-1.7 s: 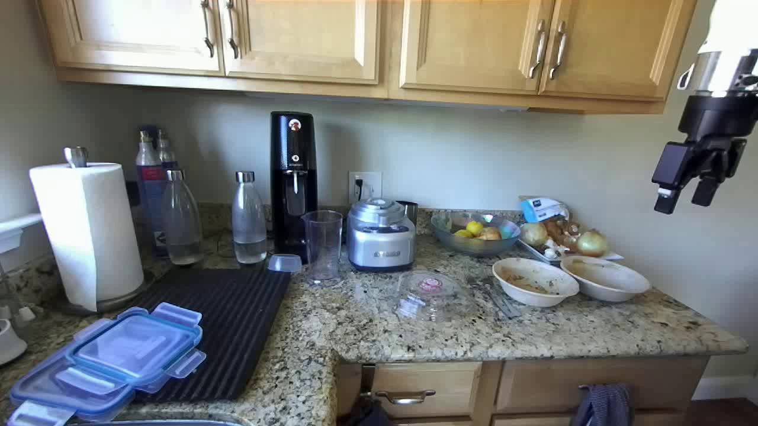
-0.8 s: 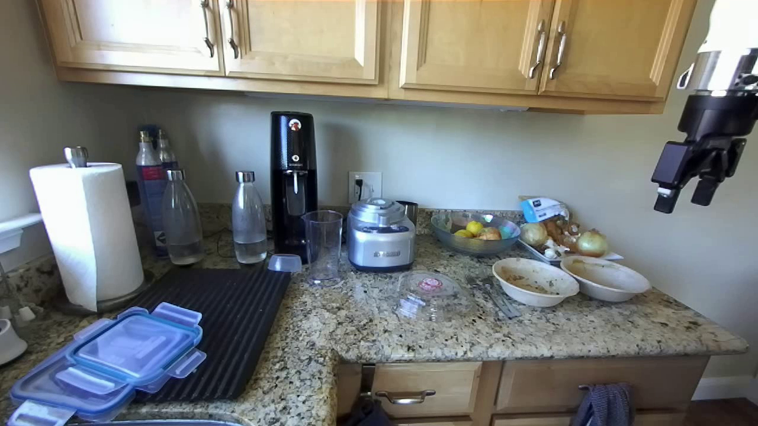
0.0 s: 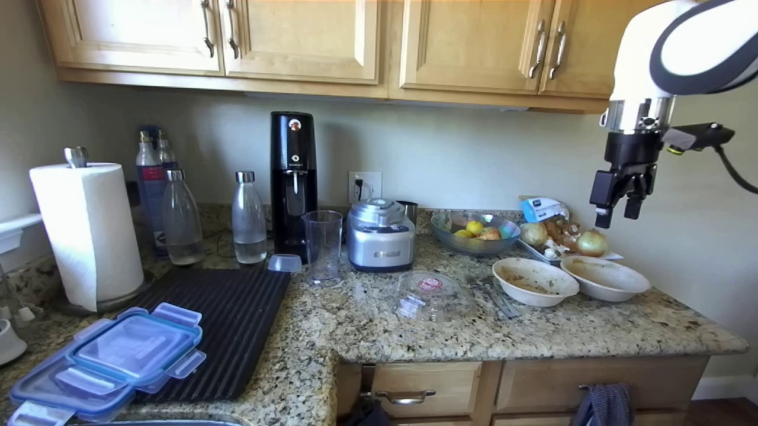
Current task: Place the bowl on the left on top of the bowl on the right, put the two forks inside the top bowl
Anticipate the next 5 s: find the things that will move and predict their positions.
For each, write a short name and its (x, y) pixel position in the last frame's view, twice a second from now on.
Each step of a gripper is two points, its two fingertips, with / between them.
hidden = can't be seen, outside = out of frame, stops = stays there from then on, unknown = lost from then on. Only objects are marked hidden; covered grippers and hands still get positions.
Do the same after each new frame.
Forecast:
gripper: (629, 218)/(603, 226) (589, 227)/(566, 236) (589, 230)/(566, 239) (569, 242)/(547, 254) (554, 252)/(533, 266) (553, 254)/(532, 268) (538, 276)/(518, 291) (533, 288)/(513, 303) (529, 295)/(518, 303) (524, 294)/(520, 296) (522, 290)/(521, 292)

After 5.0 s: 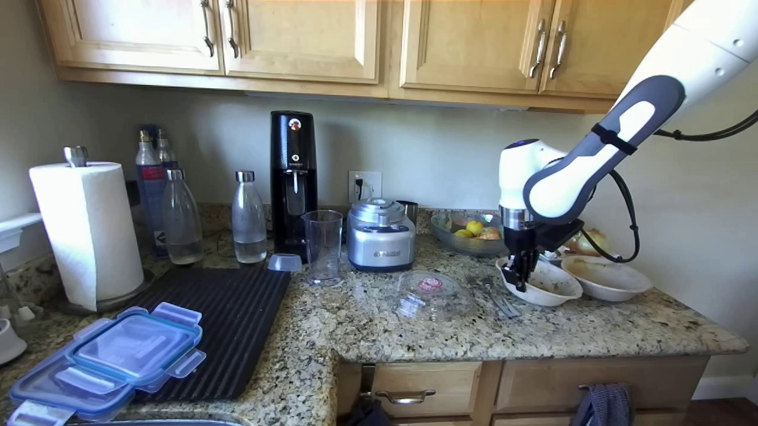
white bowl with food scraps: (539, 282) (523, 276) (526, 256) (545, 242) (581, 240) (620, 247) (615, 264) (611, 269) (607, 274) stops
gripper: (522, 290)/(521, 292) (511, 282)/(510, 284) (508, 264)/(507, 266) (527, 250)/(526, 252) (561, 244)/(559, 246) (592, 253)/(590, 255) (589, 266)/(587, 268) (587, 275)/(584, 277) (579, 256)/(563, 267) (562, 232)/(536, 249) (535, 241)/(511, 255)

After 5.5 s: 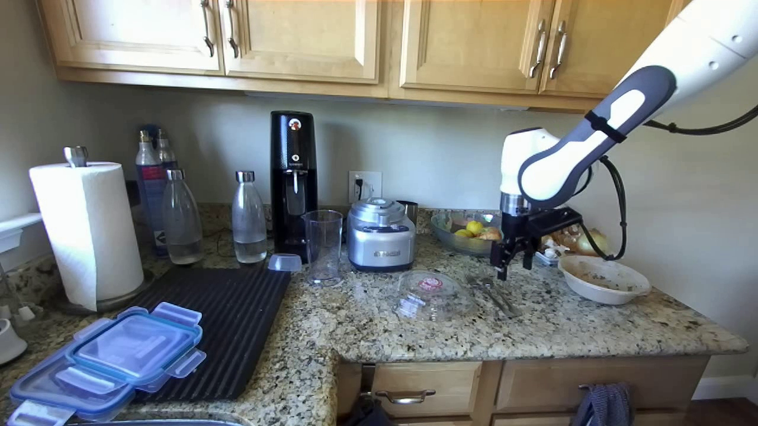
metal fork: (499, 295) (499, 295) (499, 295) (499, 295) (499, 294) (500, 294) (506, 285) (513, 273) (524, 261) (571, 252) (605, 258)
gripper: (526, 268)/(503, 278) (520, 282)/(497, 290) (519, 286)/(496, 294) (517, 287)/(497, 295) (513, 292)/(500, 297) (509, 293)/(500, 297) (503, 296)/(501, 296) (506, 287)/(504, 288) (524, 264)/(522, 264) (573, 251)/(571, 252) (612, 260)/(609, 261)

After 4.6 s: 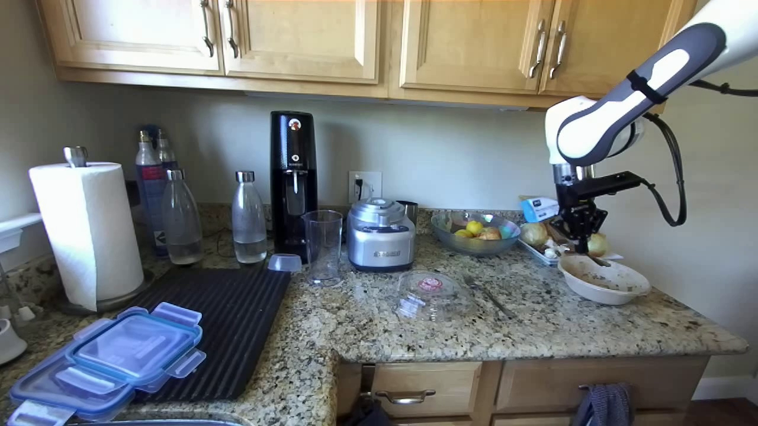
metal fork: (582, 251) (610, 260) (618, 273) (610, 279) (607, 281) stops
gripper: (583, 252)/(581, 252) (617, 263)/(614, 263) (624, 276)/(621, 277) (615, 281)/(612, 282) (613, 285)/(607, 286) (611, 267)/(585, 270) (582, 237)/(547, 245) (541, 249)/(510, 255) (519, 266)/(491, 274) (509, 278)/(482, 286) (507, 286)/(481, 296)

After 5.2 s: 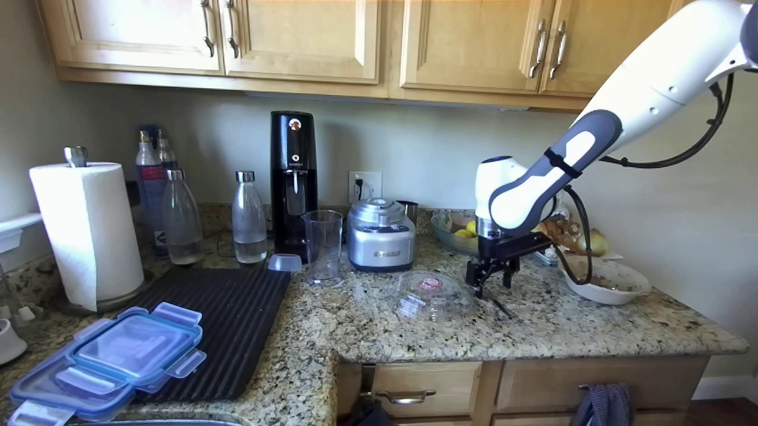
metal fork: (487, 296) (487, 296) (488, 296) (489, 294) (493, 286) (523, 259) (569, 251) (585, 260) (597, 272) (600, 278) (596, 278)
gripper: (506, 288)/(480, 297) (496, 292)/(482, 297) (492, 294)/(485, 297) (490, 296)/(488, 296) (495, 289)/(492, 290) (522, 261)/(520, 261) (574, 249)/(570, 250) (603, 262)/(599, 263) (608, 278)/(604, 279) (604, 279)/(600, 279) (596, 276)/(592, 277)

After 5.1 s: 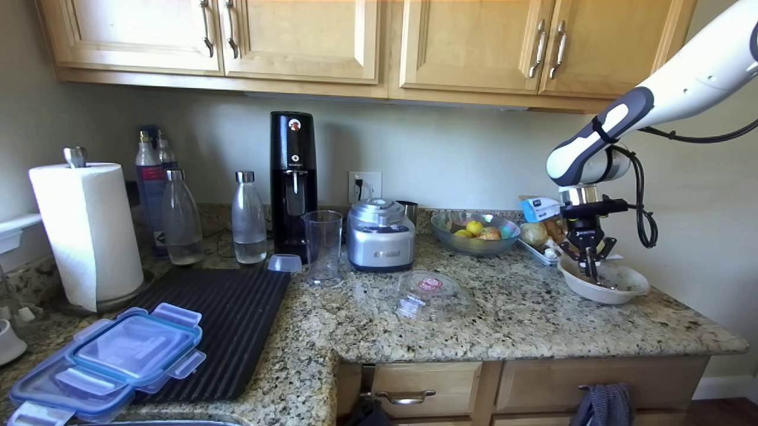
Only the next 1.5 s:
gripper: (595, 277)/(591, 277) (595, 268)/(573, 269) (565, 236)/(531, 239) (546, 232)/(515, 236)

